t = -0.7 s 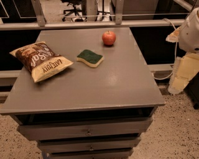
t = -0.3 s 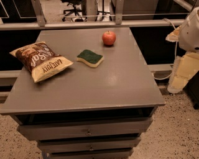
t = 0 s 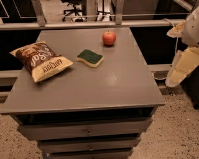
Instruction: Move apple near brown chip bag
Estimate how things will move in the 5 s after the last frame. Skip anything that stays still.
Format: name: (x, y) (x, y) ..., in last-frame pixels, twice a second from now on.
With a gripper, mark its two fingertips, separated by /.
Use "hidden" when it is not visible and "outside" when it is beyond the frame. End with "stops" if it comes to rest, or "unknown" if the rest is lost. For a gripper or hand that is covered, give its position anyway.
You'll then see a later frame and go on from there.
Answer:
robot gripper: (169, 84)/(168, 34) (159, 69)/(167, 24) (153, 61)/(166, 20) (148, 56)/(164, 19) (141, 53)/(159, 20) (133, 50)/(154, 18) (124, 47)/(148, 21) (119, 47)/(143, 24) (115, 47)/(136, 26) (109, 46)/(129, 28) (103, 45)/(122, 29)

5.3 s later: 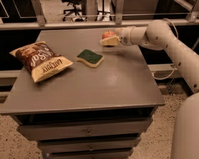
red apple: (109, 38) (106, 39) (102, 39) (96, 33) (84, 32) (75, 38) (71, 44) (69, 48) (69, 51) stops
robot gripper: (101, 43)/(115, 30) (100, 41)/(109, 32) (98, 40)/(105, 31) (92, 35)/(99, 25) (81, 35)/(86, 23) (72, 42)/(76, 29) (67, 47)/(71, 36) (66, 50)/(69, 39) (66, 54)/(69, 43) (68, 56)/(70, 41) (71, 58)/(75, 35)

